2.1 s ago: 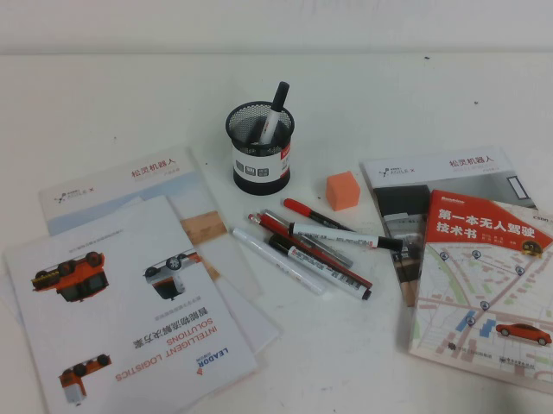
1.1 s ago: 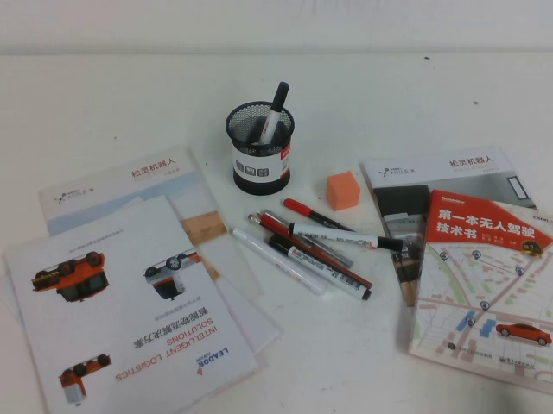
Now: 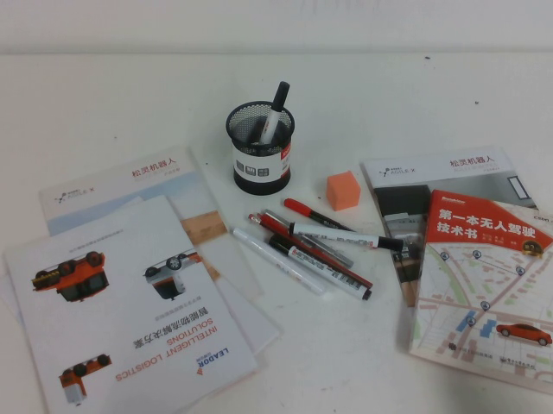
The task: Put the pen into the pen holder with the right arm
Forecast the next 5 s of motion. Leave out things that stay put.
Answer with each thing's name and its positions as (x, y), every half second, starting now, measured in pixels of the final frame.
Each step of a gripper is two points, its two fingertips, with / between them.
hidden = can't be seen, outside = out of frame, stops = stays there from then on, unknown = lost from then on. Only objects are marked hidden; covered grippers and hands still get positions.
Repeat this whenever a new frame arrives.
white pen: (278, 260) (278, 260) (278, 260) (278, 260) (278, 260) (278, 260) (278, 260) (278, 260) (275, 255) (256, 229) (238, 204)
robot's right gripper: outside outside (546, 271)/(546, 271) (467, 272)/(467, 272) (365, 233)/(365, 233) (298, 271)/(301, 268) (275, 286)/(296, 265) (285, 274)/(305, 253) (286, 290)/(307, 270) (289, 284)/(296, 277) (243, 231)/(253, 227)

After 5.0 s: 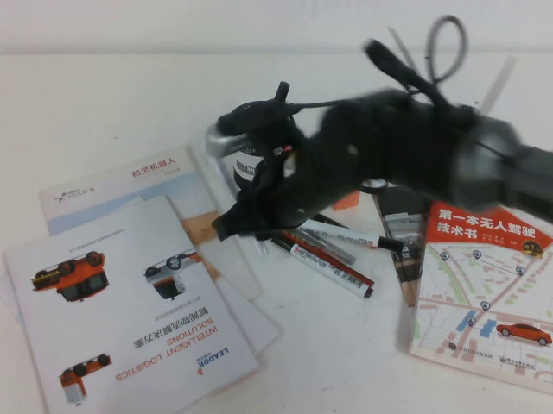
white pen: (238, 204) (272, 72) (263, 69) (256, 91) (270, 125) stops
robot's right gripper: (243, 231)/(253, 227) (262, 95)/(274, 91) (249, 62)/(260, 59) (238, 97)/(265, 89) (278, 2)/(279, 2) (377, 68)/(377, 68) (438, 137)/(438, 136) outside outside outside outside

